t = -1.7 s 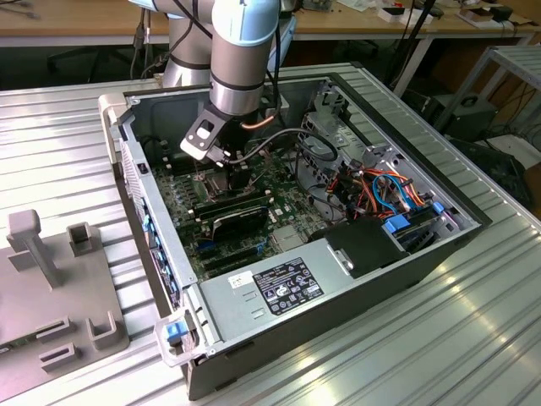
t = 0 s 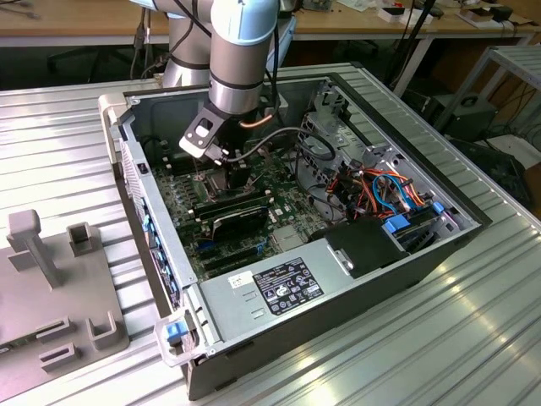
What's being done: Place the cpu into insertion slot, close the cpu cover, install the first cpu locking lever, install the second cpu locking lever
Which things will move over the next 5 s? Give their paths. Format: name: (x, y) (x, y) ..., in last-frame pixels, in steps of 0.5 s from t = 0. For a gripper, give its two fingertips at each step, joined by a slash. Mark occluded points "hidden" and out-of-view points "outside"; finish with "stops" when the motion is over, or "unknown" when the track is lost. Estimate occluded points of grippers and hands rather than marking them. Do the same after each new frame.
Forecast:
gripper: (231, 189)/(221, 167) (232, 188)/(221, 165) (232, 186)/(221, 163) (232, 183)/(222, 161) (232, 182)/(222, 159) (231, 179)/(223, 163) (229, 172)/(226, 166) stops

